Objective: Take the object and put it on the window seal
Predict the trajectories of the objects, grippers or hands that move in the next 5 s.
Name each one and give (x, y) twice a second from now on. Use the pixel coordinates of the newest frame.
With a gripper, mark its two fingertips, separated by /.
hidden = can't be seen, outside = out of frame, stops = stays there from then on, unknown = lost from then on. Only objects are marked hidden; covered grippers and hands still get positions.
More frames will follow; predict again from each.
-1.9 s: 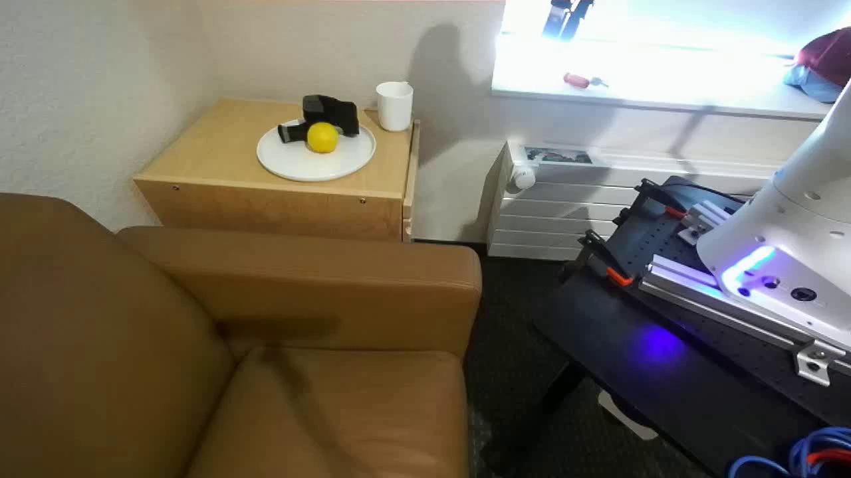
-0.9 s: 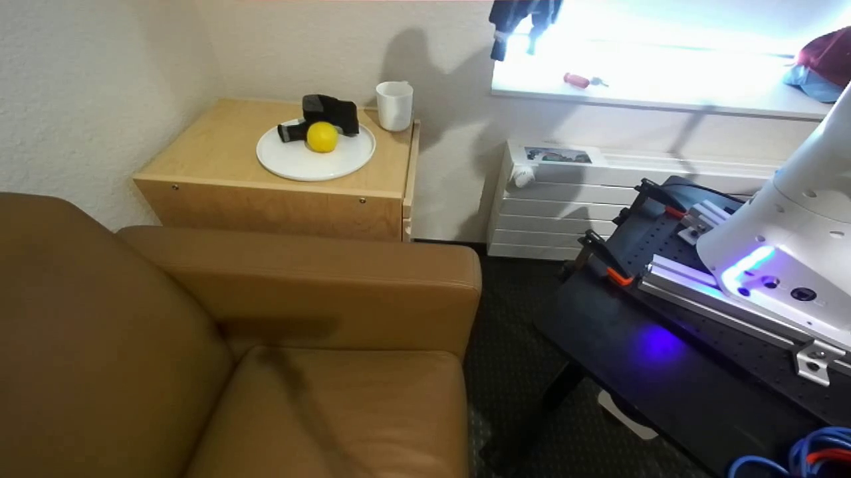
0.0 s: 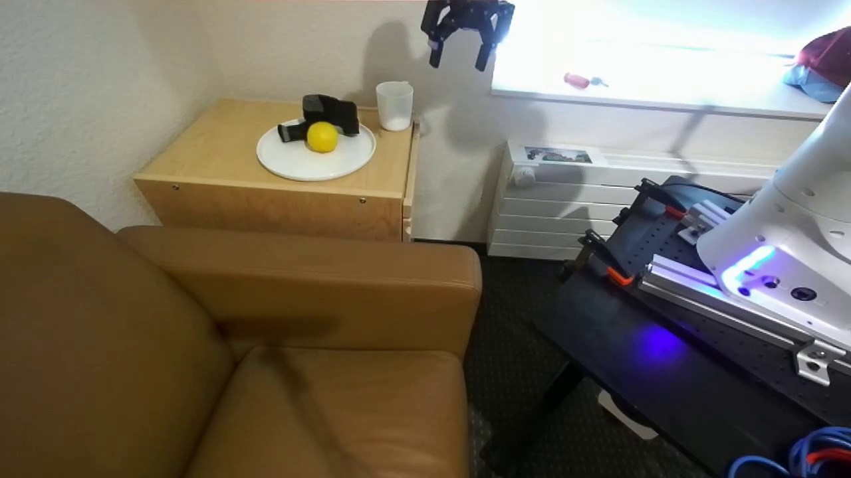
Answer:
black pistol-shaped handheld device: (322, 118) (322, 118) (322, 118) (322, 118) (322, 118) (322, 118) (322, 118) (322, 118) (321, 114) (345, 80) (374, 41)
gripper: (475, 68)/(434, 65) (415, 53)/(368, 34) (404, 64)/(359, 45) (362, 69)/(323, 44) (373, 86)/(343, 63) (354, 103)/(334, 80) (351, 112)/(332, 91) (349, 120)/(337, 107) (341, 105)/(339, 103) (307, 60)/(306, 58) outside

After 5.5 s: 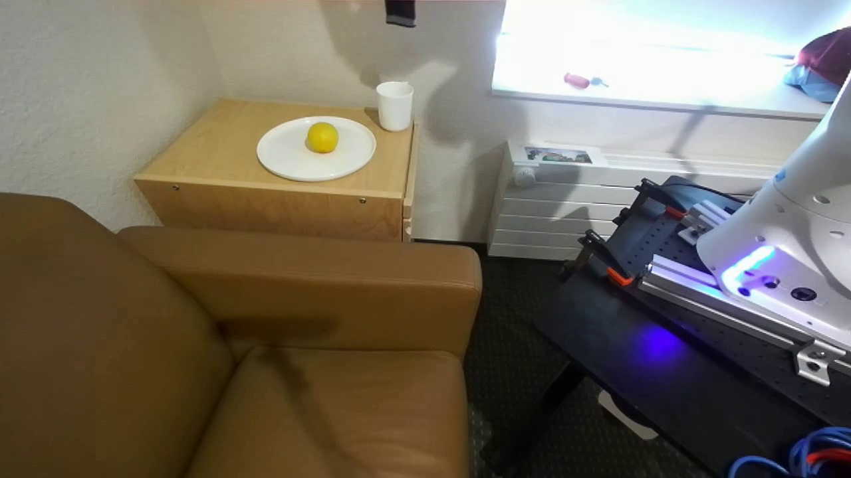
black pistol-shaped handheld device: (400, 5) (499, 12) (597, 19) (607, 16) (604, 11) (600, 6) (589, 9) (574, 15) (548, 27) (535, 44) (544, 64)
gripper: outside outside outside (632, 5)/(632, 3) outside outside outside outside (551, 2)/(553, 2) (545, 26)/(548, 26) (551, 43)/(568, 45)

